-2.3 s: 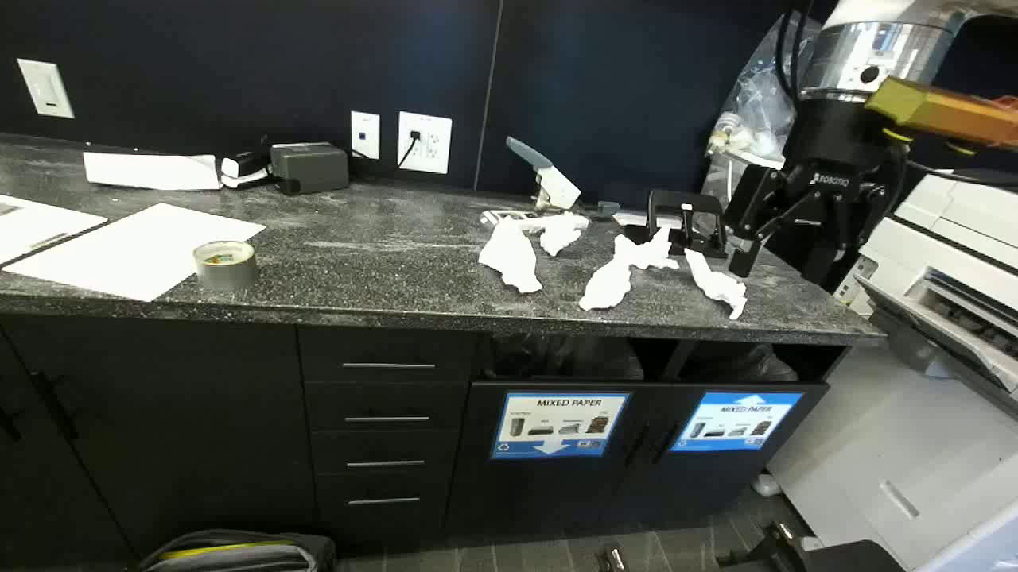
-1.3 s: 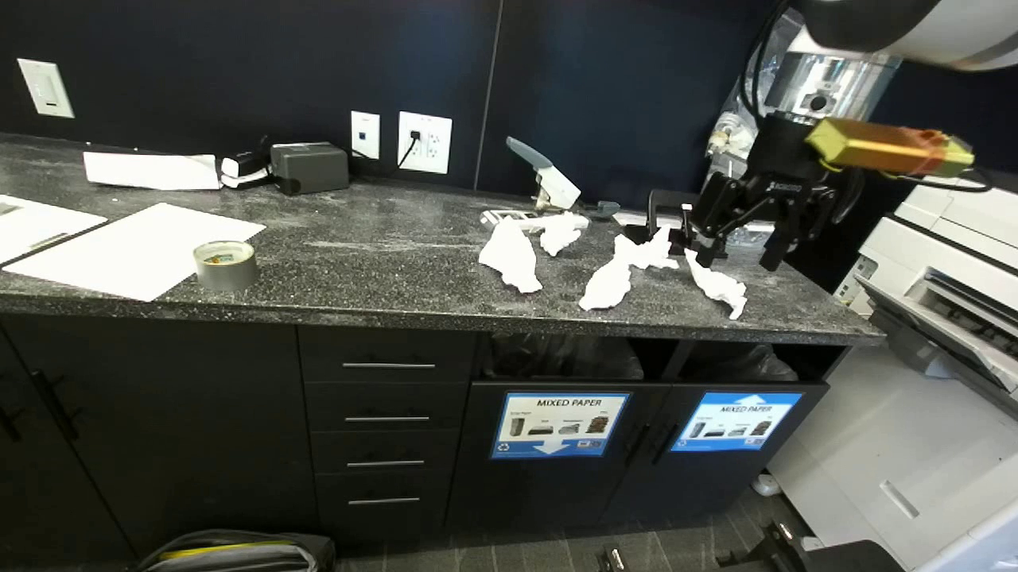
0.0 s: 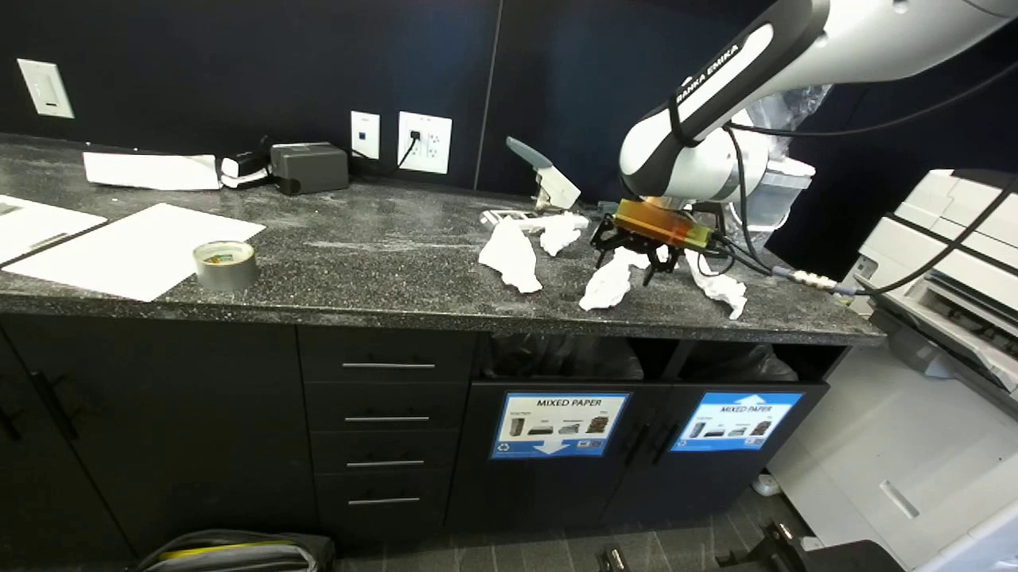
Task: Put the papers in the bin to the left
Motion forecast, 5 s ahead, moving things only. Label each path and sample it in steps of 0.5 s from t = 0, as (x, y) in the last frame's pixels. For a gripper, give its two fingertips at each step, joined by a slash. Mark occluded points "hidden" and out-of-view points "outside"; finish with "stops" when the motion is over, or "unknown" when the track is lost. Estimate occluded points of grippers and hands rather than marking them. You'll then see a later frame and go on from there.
crumpled white paper: (606, 284) (606, 285) (605, 287) (611, 296) (626, 322) (644, 373) (643, 417) (634, 430) (611, 404) (602, 383) (598, 369)
gripper: (643, 282)/(600, 267) (635, 291)/(594, 276) (618, 293)/(595, 284) (611, 291)/(605, 289) (627, 319)/(621, 318) (650, 376)/(643, 375) (643, 415)/(637, 415) (634, 427)/(629, 428) (609, 404)/(605, 405) (596, 367)/(592, 367) (595, 356)/(590, 357)

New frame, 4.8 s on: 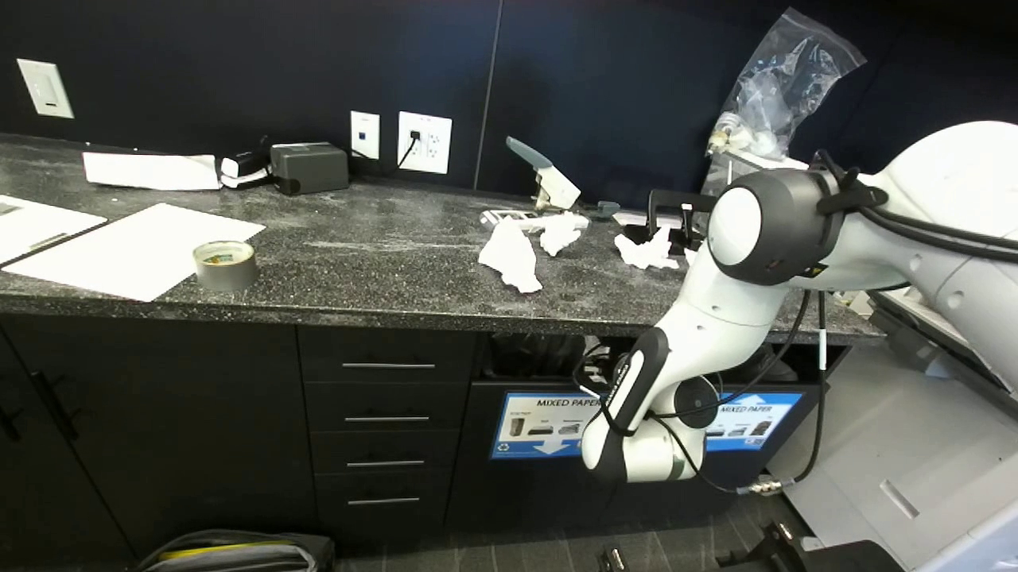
gripper: (595, 360)/(591, 361) (599, 361)/(584, 362) (609, 365)/(576, 366) (612, 357)/(576, 358) (611, 373)/(573, 377) (607, 363)/(568, 368) (592, 274)/(552, 279) (582, 223)/(545, 225) (587, 225)/(553, 227) (581, 236)/(548, 235) (578, 246)/(546, 245)

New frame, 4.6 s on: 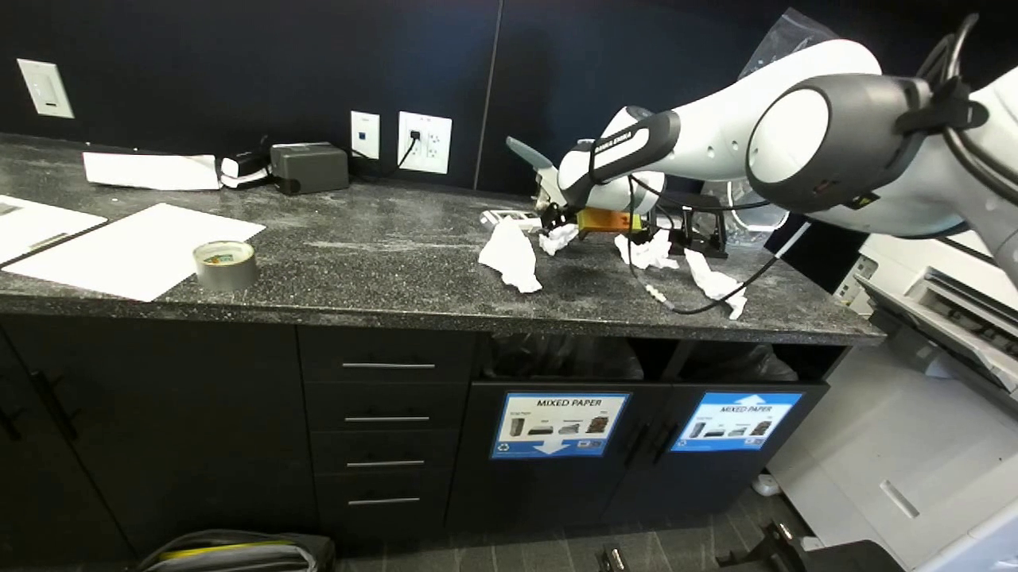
crumpled white paper: (558, 235) (557, 238) (563, 240) (570, 241) (586, 245) (593, 251) (602, 267) (616, 288) (629, 309) (640, 354) (648, 407)
gripper: (579, 237)/(547, 237) (578, 250)/(546, 249) (572, 250)/(552, 250) (567, 252)/(564, 252) (586, 258)/(583, 259) (599, 267)/(595, 267) (603, 282)/(599, 282) (617, 300)/(613, 300) (632, 328)/(628, 328) (649, 393)/(645, 394) (654, 451)/(650, 453)

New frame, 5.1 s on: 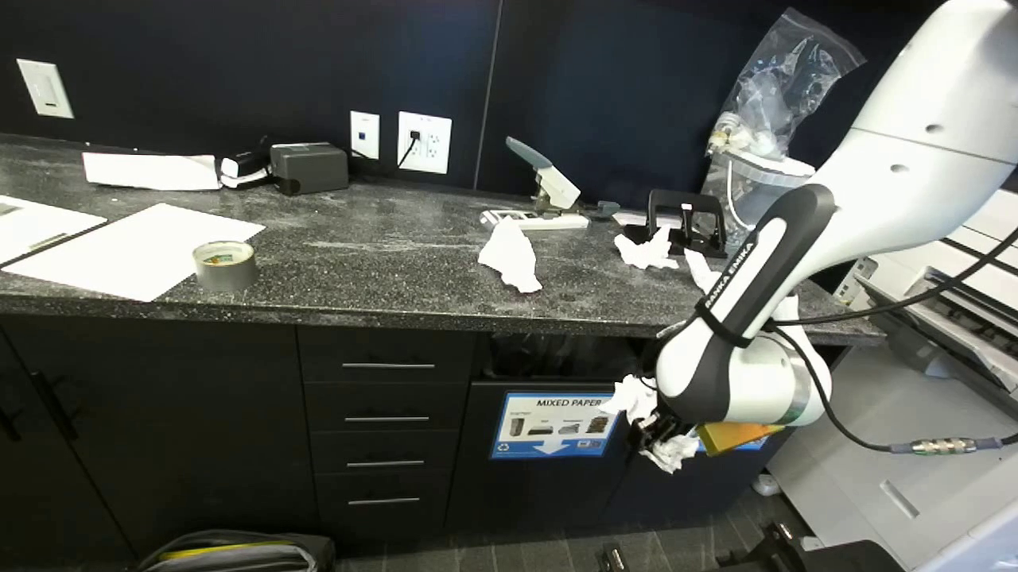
crumpled white paper: (651, 421) (635, 397) (620, 373) (606, 365) (594, 366) (585, 366) (579, 365) (573, 363) (557, 356) (547, 354) hidden
gripper: (647, 449)/(643, 451) (619, 427)/(615, 429) (603, 401)/(599, 402) (597, 383)/(593, 383) (589, 371)/(585, 371) (577, 351)/(573, 351) (581, 351)/(568, 351) (589, 348)/(555, 347) (579, 356)/(543, 360) (578, 345)/(541, 351) (578, 341)/(542, 349)

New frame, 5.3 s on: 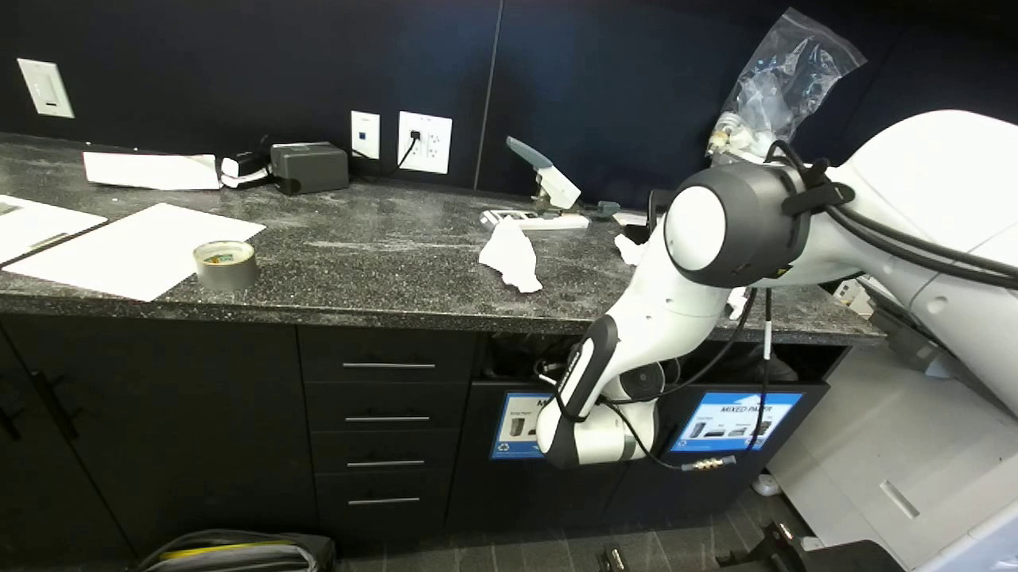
crumpled white paper: (509, 256) (509, 256) (509, 256) (509, 256) (509, 256) (509, 256) (509, 256) (510, 258) (513, 254) (506, 254) (532, 276)
gripper: (572, 353)/(537, 363) (589, 366)/(554, 377) (606, 387)/(570, 402) (599, 328)/(561, 343) (576, 275)/(537, 284) (562, 260)/(526, 264) (529, 265)/(494, 267) (524, 260)/(490, 266) (523, 260)/(492, 272) (510, 262)/(495, 269) (513, 280)/(510, 281)

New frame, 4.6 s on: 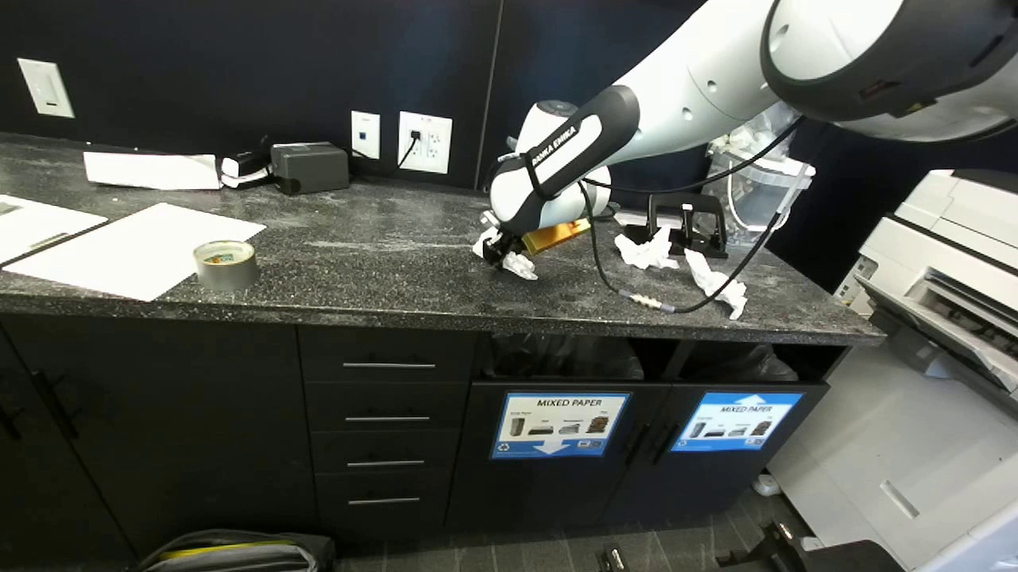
crumpled white paper: (504, 254) (539, 282) (575, 309) (608, 337) (615, 368) (621, 398) (621, 381) (608, 365) (591, 364) (572, 365) (563, 365)
gripper: (509, 263)/(497, 268) (517, 284)/(515, 285) (557, 308)/(555, 308) (604, 348)/(602, 348) (612, 387)/(609, 387) (614, 405)/(612, 406) (612, 394)/(609, 394) (601, 377)/(598, 377) (584, 361)/(581, 361) (572, 354)/(570, 354) (561, 347)/(559, 347)

